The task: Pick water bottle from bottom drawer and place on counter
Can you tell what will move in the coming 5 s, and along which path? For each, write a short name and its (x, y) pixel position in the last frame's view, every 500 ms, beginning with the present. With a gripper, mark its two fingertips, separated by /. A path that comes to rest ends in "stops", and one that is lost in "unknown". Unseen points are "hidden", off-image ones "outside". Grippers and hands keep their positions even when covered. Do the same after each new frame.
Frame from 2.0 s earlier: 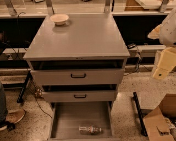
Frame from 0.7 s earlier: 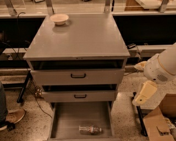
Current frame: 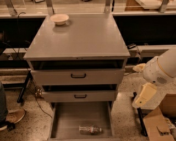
robot gripper: (133, 69)/(135, 106) (129, 79)/(128, 115) (125, 90)/(122, 124) (123, 96)/(118, 129) (123, 96)/(119, 128) (119, 101)/(117, 129) (117, 105)/(115, 132) (112, 108)/(111, 134) (105, 112)/(105, 135) (103, 114)/(102, 137) (100, 114)/(99, 137)

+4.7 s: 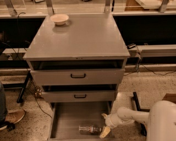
clear plastic water bottle: (90, 129) (90, 129) (90, 129) (90, 129) (90, 129) (90, 129) (90, 129) (90, 128) (90, 123) (91, 124) (97, 125)
robot gripper: (102, 114)/(101, 137) (99, 113)/(98, 136) (96, 113)/(95, 135) (92, 112)/(92, 134) (91, 111)/(90, 132) (90, 112)/(90, 133) (90, 116)/(90, 134) (89, 120)/(90, 132) (89, 120)/(89, 127) (90, 120)/(90, 128) (96, 120)/(96, 129)

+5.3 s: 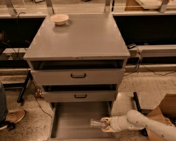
clear plastic water bottle: (102, 124) (103, 124) (106, 125) (111, 123) (113, 121) (114, 117) (114, 105) (112, 90) (111, 85) (113, 72) (114, 52)
robot gripper: (101, 120)/(102, 130) (101, 119)/(102, 129) (105, 119)/(106, 130) (109, 118)/(111, 130) (111, 115)/(114, 128) (112, 110)/(115, 124) (112, 98)/(118, 113) (110, 83)/(114, 97) (110, 78)/(112, 92) (112, 65)/(115, 79) (113, 45)/(115, 58)

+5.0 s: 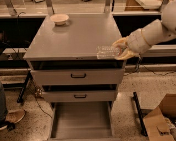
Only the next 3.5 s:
clear plastic water bottle: (114, 52) (111, 42) (105, 36) (102, 37) (98, 39) (96, 40) (95, 40) (96, 38)
robot gripper: (113, 45)/(115, 58) (109, 35)/(113, 48) (103, 29)/(106, 41) (99, 31)/(103, 43) (96, 33)/(99, 44) (94, 34)/(97, 47) (93, 32)/(99, 52) (95, 29)/(100, 52)

